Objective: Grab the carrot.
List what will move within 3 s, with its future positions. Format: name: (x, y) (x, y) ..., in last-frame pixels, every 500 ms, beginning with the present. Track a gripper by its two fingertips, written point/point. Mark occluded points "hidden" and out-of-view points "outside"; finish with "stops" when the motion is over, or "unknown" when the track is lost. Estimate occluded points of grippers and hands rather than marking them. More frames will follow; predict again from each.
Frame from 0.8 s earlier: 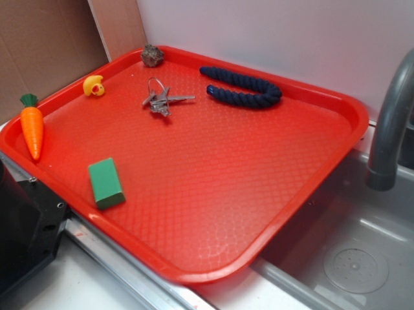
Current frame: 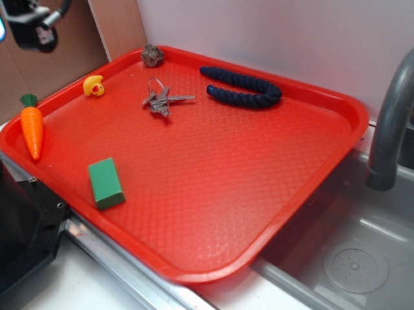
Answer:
orange toy carrot: (32, 127) (32, 127) (39, 122) (58, 114) (69, 111) (82, 106) (70, 105)
yellow rubber duck: (94, 86) (94, 86) (94, 86) (94, 86) (95, 86) (102, 83) (108, 83)
robot's right gripper: outside/(43, 53) (2, 104)/(50, 101) (1, 138)/(45, 138) (29, 136)/(71, 141) (45, 130)/(84, 138) (67, 110)/(102, 117) (66, 108)/(94, 113)

